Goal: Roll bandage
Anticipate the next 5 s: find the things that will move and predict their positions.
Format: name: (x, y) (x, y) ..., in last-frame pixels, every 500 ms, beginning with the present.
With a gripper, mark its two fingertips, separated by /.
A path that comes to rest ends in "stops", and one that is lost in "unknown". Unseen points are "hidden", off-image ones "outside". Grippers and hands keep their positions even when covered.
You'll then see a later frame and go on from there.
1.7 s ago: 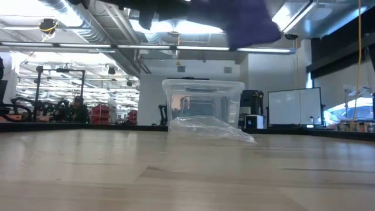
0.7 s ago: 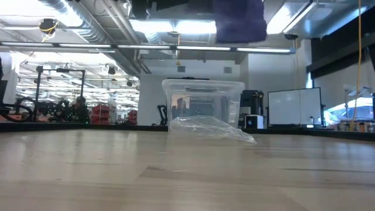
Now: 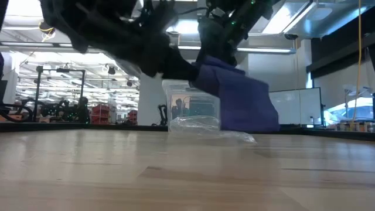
purple bandage: (237, 96) (236, 98) (234, 101) (232, 104) (236, 96) (241, 91) (243, 91) (243, 91) (234, 64) (247, 46) (241, 54)
clear plastic bag: (207, 130) (207, 130) (207, 130) (207, 131) (212, 131) (215, 132) (215, 131) (215, 131) (219, 130) (220, 130) (213, 129)
robot's left gripper: (206, 80)/(206, 80) (209, 85)/(209, 85) (209, 85)/(209, 85) (209, 84)/(209, 84) (209, 85)/(209, 85) (208, 83)/(208, 83) (207, 83)/(207, 83) (207, 83)/(207, 83) (204, 86)/(204, 86) (215, 14)/(215, 13) outside
robot's right gripper: (195, 71)/(204, 79) (207, 73)/(213, 85) (262, 54)/(257, 68) (272, 94)/(264, 98) (269, 75)/(268, 75) (239, 28)/(239, 28) (299, 76)/(286, 85) (287, 85)/(278, 89) (251, 7)/(251, 7) (258, 69)/(259, 69) (279, 88)/(277, 86)

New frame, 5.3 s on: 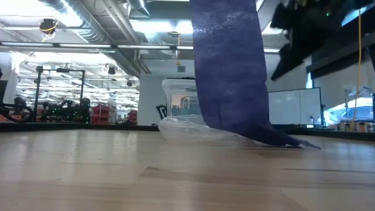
purple bandage: (234, 66) (230, 67) (231, 68) (232, 68) (237, 67) (238, 67) (242, 67) (246, 68) (246, 69) (245, 69) (238, 60)
robot's left gripper: outside outside outside outside outside outside outside outside outside outside (191, 7)/(191, 7)
robot's right gripper: (276, 72)/(271, 78) (258, 36)/(250, 53) (251, 62)/(247, 77) (245, 45)/(241, 64) (247, 38)/(240, 59) (229, 62)/(229, 70) (223, 70)/(223, 71) (223, 55)/(223, 55) (222, 51)/(222, 51) (222, 51)/(222, 51) (222, 47)/(222, 47)

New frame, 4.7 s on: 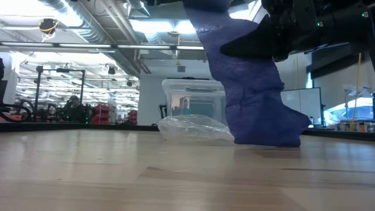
purple bandage: (245, 70) (233, 54) (221, 38) (214, 41) (217, 71) (216, 100) (218, 97) (217, 101) (212, 114) (213, 113) (215, 113)
robot's left gripper: outside (186, 22)/(186, 22) (185, 36)/(185, 36) (189, 49)/(189, 49) (195, 82)/(195, 82) (193, 106)/(193, 106) (193, 108)/(193, 108) (193, 107)/(194, 107) (194, 106)/(194, 106) (195, 103)/(195, 103) (195, 102)/(195, 102)
robot's right gripper: (222, 51)/(222, 51) (219, 13)/(219, 14) outside outside (187, 58)/(194, 64) (186, 76)/(196, 84) (191, 74)/(202, 84) (211, 43)/(216, 58) (231, 71)/(234, 78) (248, 76)/(239, 88) (239, 94)/(232, 104)

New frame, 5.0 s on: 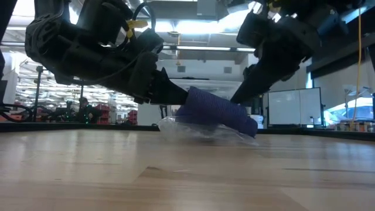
purple bandage: (215, 113) (215, 112) (210, 98) (204, 79) (203, 68) (195, 57) (200, 47) (203, 47) (205, 47) stops
clear plastic bag: (204, 131) (204, 131) (215, 134) (230, 138) stops
robot's left gripper: (195, 102)/(195, 102) (195, 100)/(195, 100) (194, 60)/(195, 60) (190, 40)/(190, 40) (190, 18)/(190, 18) outside outside outside outside outside outside
robot's right gripper: (239, 94)/(232, 104) (229, 99)/(223, 102) (239, 81)/(233, 85) (246, 88)/(239, 91) (252, 67)/(245, 72) (247, 67)/(242, 73) (232, 52)/(232, 62) (235, 82)/(233, 85) (230, 99)/(230, 99) (240, 115)/(240, 115) (241, 119)/(241, 119)

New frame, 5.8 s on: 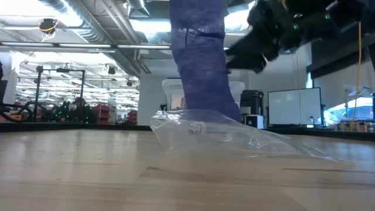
purple bandage: (203, 53) (205, 53) (202, 54) (196, 52) (195, 49) (199, 48) (197, 45) (200, 30) (178, 7) (172, 13) (179, 4)
robot's left gripper: outside outside outside outside outside outside outside outside outside (159, 21)/(159, 21) (164, 0)/(164, 0)
robot's right gripper: (225, 54)/(224, 67) (218, 54)/(215, 66) (229, 80)/(226, 87) (222, 62)/(220, 71) (215, 65)/(215, 76) (207, 42)/(207, 51) (196, 55)/(196, 57) (198, 22)/(198, 23) outside outside outside

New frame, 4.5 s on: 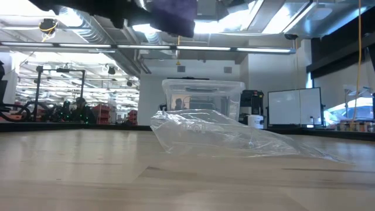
purple bandage: (172, 13) (179, 4) (192, 15) (189, 61) (192, 73) (195, 79) (191, 78) (216, 39) (213, 32) (212, 29) (212, 30)
robot's left gripper: (159, 21)/(159, 21) (164, 0)/(164, 0) outside (170, 57)/(170, 57) (171, 69)/(171, 69) (171, 67)/(171, 67) (171, 66)/(171, 66) outside stops
robot's right gripper: outside outside (190, 38)/(192, 40) (190, 37)/(199, 55) (201, 48)/(215, 69) (204, 47)/(218, 68) (221, 61)/(236, 75) (243, 9)/(245, 26) (236, 17)/(237, 32) (232, 34)/(229, 48) (229, 35)/(225, 44)

